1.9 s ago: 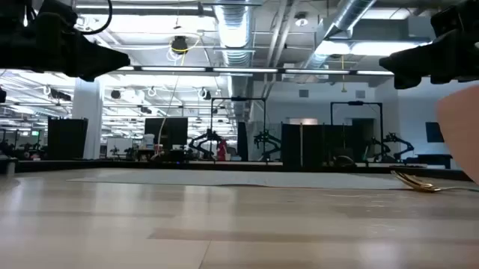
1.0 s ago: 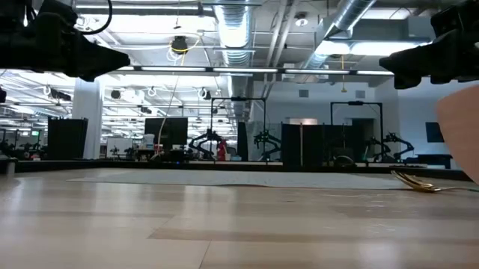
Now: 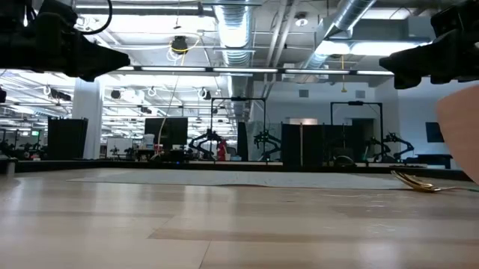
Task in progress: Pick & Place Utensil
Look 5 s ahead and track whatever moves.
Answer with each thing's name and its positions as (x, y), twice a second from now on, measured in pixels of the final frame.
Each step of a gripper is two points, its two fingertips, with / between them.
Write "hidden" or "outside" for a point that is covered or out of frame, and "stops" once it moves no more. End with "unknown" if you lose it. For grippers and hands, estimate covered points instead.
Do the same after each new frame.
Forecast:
left gripper: (129, 58)/(129, 63) (129, 58)/(129, 63) (129, 58)/(129, 63) (129, 58)/(129, 63) (129, 58)/(129, 63) (129, 58)/(129, 63) (129, 58)/(129, 63) (129, 58)/(129, 63) (124, 37)/(126, 44) (117, 10)/(122, 21) outside
right gripper: (379, 60)/(380, 65) (379, 60)/(380, 65) (379, 60)/(380, 65) (379, 60)/(380, 65) (379, 60)/(380, 65) (379, 60)/(380, 65) (379, 60)/(380, 65) (379, 60)/(380, 65) (384, 33)/(383, 38) (391, 0)/(386, 4) outside

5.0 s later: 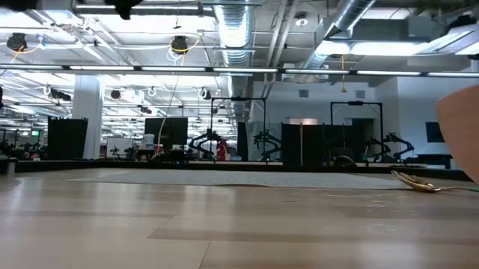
peach bowl: (464, 132) (464, 132) (464, 132) (453, 125) (450, 117) (332, 73) (236, 70) (249, 149) (241, 154) stops
right gripper: outside outside outside outside outside (268, 52)/(278, 60) (252, 79)/(260, 84) (261, 142)/(267, 143) (256, 139)/(263, 137) (261, 96)/(266, 99) (342, 87)/(347, 86)

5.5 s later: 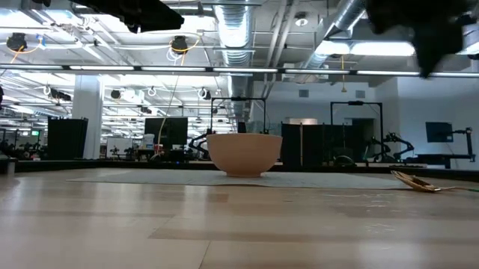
gold spoon with green handle: (443, 187) (443, 187) (443, 187) (431, 187) (425, 188) (424, 188) (424, 188) (403, 137) (336, 99) (286, 121) (271, 141)
right gripper: (424, 77)/(429, 74) outside outside outside (466, 186)/(478, 189) (451, 187)/(463, 189) (449, 193)/(460, 194) (411, 143)/(418, 142) (328, 104)/(334, 102) (281, 122)/(287, 120) (266, 133)/(273, 134)

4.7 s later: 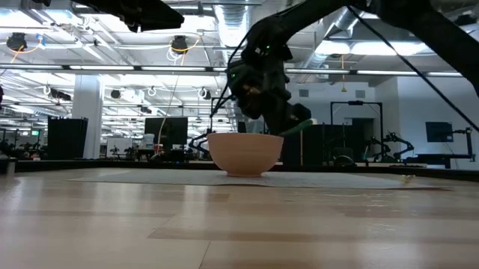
gold spoon with green handle: (275, 138) (268, 143) stops
left gripper: (184, 19)/(180, 28) (184, 19)/(180, 28) (184, 19)/(180, 28) (194, 10)/(191, 19) (144, 40)/(142, 46) (79, 80)/(78, 83) (13, 120)/(13, 120) (0, 130)/(0, 127) outside outside outside
right gripper: (274, 136)/(279, 134) (261, 132)/(269, 134) (257, 89)/(263, 91) (263, 26)/(267, 29) (267, 24)/(271, 29) (271, 39)/(275, 45) (275, 54)/(278, 61) (275, 55)/(278, 63) (274, 55)/(277, 62) (270, 46)/(271, 53) (270, 46)/(272, 54)

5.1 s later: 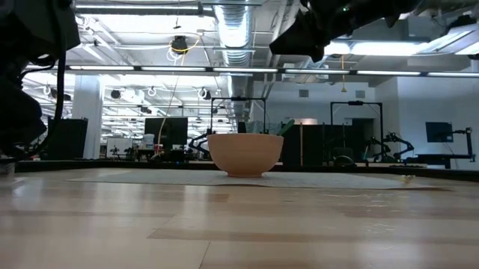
spoon with red handle: hidden hidden (47, 153) (140, 101) (205, 70) (218, 70) (217, 70) (221, 77) (233, 91) (241, 85) (250, 80)
left gripper: outside outside (39, 150)/(51, 153) (132, 97)/(140, 102) (197, 66)/(200, 73) (210, 67)/(210, 76) (210, 68)/(210, 77) (209, 69)/(209, 79) (208, 67)/(207, 84) (193, 54)/(192, 67) (177, 41)/(178, 50)
right gripper: (270, 46)/(272, 54) (270, 47)/(272, 54) (270, 47)/(272, 54) (270, 47)/(272, 54) (259, 47)/(262, 55) (225, 53)/(232, 64) (200, 63)/(210, 76) (203, 71)/(211, 79) (207, 81)/(213, 87) (220, 66)/(225, 70) (232, 50)/(237, 54)

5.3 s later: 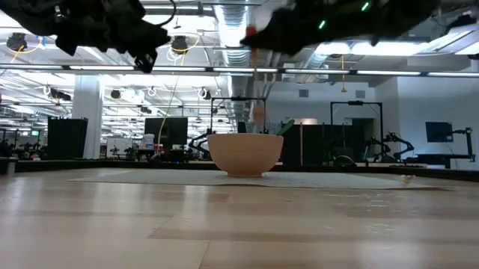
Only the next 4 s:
spoon with red handle: (255, 76) (238, 105) (228, 122) (225, 131) (224, 137) stops
left gripper: (168, 33)/(169, 40) (171, 40)/(173, 47) (171, 42)/(174, 49) (171, 42)/(174, 49) (170, 38)/(173, 44) (162, 14)/(169, 17) (157, 0)/(166, 2) outside outside
right gripper: (240, 41)/(245, 44) (221, 71)/(226, 73) (205, 85)/(212, 88) (226, 54)/(231, 57) (265, 34)/(269, 36) (342, 98)/(347, 99) (363, 132)/(370, 134) (302, 121)/(309, 126) (268, 111)/(273, 118)

